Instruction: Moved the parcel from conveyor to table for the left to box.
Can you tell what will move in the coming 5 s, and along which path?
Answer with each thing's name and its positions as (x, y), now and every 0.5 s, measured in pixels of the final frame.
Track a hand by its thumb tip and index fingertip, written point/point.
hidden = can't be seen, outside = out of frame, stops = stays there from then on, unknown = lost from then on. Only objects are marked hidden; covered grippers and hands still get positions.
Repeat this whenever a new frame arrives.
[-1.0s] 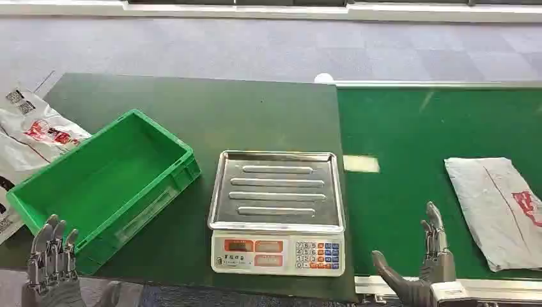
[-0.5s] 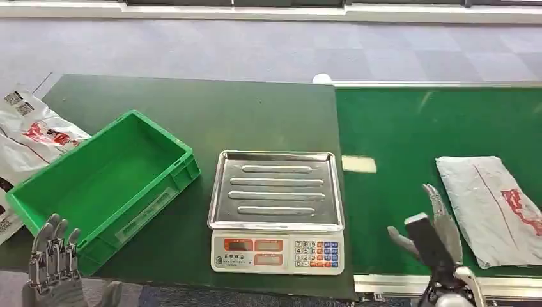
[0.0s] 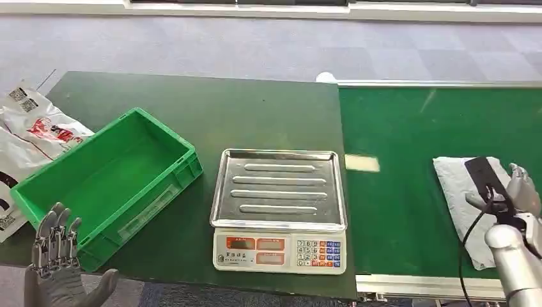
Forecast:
white plastic parcel with red print: (486, 212) (478, 212) (471, 211) (471, 213) (463, 214) (459, 213) (455, 211) (487, 181) (442, 166) (398, 151) (364, 137)
left robot hand: (113, 272)/(78, 220) (113, 271)/(79, 220) (112, 268)/(77, 219) (114, 263)/(78, 215) (118, 262)/(82, 215) (124, 268)/(91, 219) (128, 269)/(95, 219) (128, 262)/(92, 215) (131, 260)/(98, 212) (135, 259)/(103, 209) (138, 257)/(107, 207)
right robot hand: (467, 197)/(513, 165) (471, 201)/(517, 170) (468, 213)/(510, 186) (453, 236)/(488, 218) (447, 246)/(478, 228) (452, 238)/(474, 231) (454, 239)/(470, 231) (509, 178)/(529, 172) (469, 154)/(490, 146) (429, 129)/(450, 119) (394, 110)/(416, 99)

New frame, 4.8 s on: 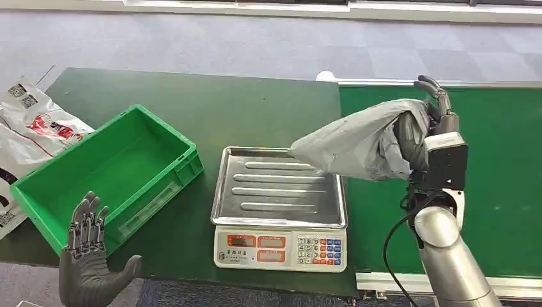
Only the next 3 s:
white plastic parcel with red print: (371, 142) (354, 131) (222, 176) (218, 195) (224, 201) (267, 190) (297, 191)
white plastic parcel: hidden (540, 170) (538, 173) (535, 176) (533, 180) (531, 184) (528, 188)
left robot hand: (137, 258)/(106, 208) (139, 257)/(109, 207) (154, 245)/(128, 195) (153, 235)/(126, 189) (155, 237)/(126, 192) (155, 253)/(126, 205) (172, 252)/(134, 205)
right robot hand: (406, 114)/(426, 103) (378, 103)/(401, 92) (236, 144)/(246, 126) (206, 170)/(213, 149) (211, 179)/(218, 123) (301, 170)/(337, 107) (354, 198)/(402, 150)

